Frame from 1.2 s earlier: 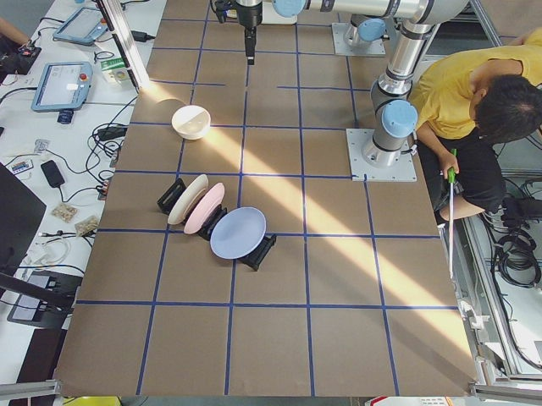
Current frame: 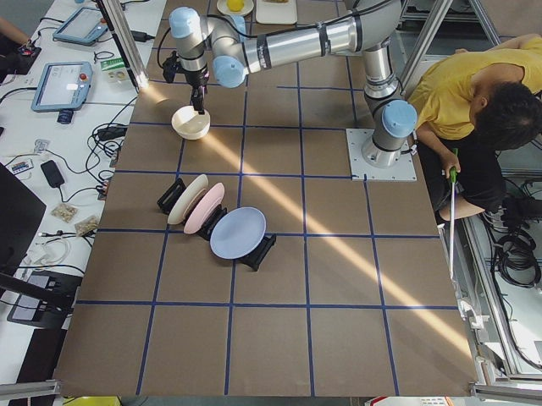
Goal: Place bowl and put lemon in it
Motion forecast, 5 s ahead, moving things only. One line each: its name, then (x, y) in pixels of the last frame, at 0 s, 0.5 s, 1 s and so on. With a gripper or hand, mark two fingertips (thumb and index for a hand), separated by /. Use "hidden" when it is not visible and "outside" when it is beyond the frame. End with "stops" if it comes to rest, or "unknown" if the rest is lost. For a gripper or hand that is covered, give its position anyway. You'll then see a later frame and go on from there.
cream bowl: (191, 122) (191, 122) (191, 122) (191, 122) (193, 119) (202, 99) (214, 82) (234, 75) (237, 75) (241, 76) (243, 77)
reacher stick with green handle: (451, 215) (451, 215) (451, 215) (452, 218) (454, 221) (460, 212) (465, 206) (468, 208) (464, 213) (460, 218) (472, 225)
right gripper: (202, 115)/(201, 108) (197, 129)/(197, 121) (193, 142)/(193, 133) (191, 148)/(191, 140) (192, 142)/(192, 139) (200, 118)/(200, 115) (211, 97)/(211, 94) (233, 89)/(233, 86) (234, 86)/(234, 82) (235, 83)/(235, 78) (237, 77)/(237, 72)
hand on the left: (458, 171)/(451, 177) (458, 171)/(451, 177) (458, 171)/(451, 177) (458, 170)/(451, 176) (458, 166)/(451, 174) (455, 152)/(449, 161) (452, 141)/(448, 152) (451, 143)/(447, 153) (451, 148)/(446, 157) (451, 153)/(445, 162) (462, 154)/(455, 163)
hand on the right: outside outside outside outside (453, 181)/(453, 189) (455, 183)/(456, 194) (457, 185)/(459, 197) (458, 185)/(460, 197) (455, 190)/(457, 201) (452, 195)/(454, 205) (463, 198)/(465, 209)

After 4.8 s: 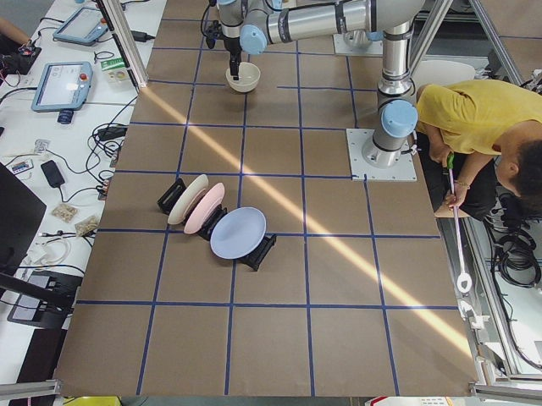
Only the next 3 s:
yellow lemon: hidden (237, 65) (240, 71) (243, 78) stops
reacher stick with green handle: (457, 222) (500, 232) hidden hidden hidden hidden hidden
right gripper: (235, 80)/(235, 75) (241, 70)/(241, 65) (244, 69)/(244, 63) (246, 68)/(246, 63) stops
left gripper: outside (236, 71)/(236, 63) (238, 77)/(238, 68) (240, 83)/(240, 74) outside outside outside
hand on the left: (451, 156)/(445, 165) (484, 148)/(476, 160) (511, 189)/(503, 198) (538, 235)/(528, 241) outside outside outside
hand on the right: (451, 198)/(452, 208) (486, 199)/(489, 212) outside outside outside outside outside

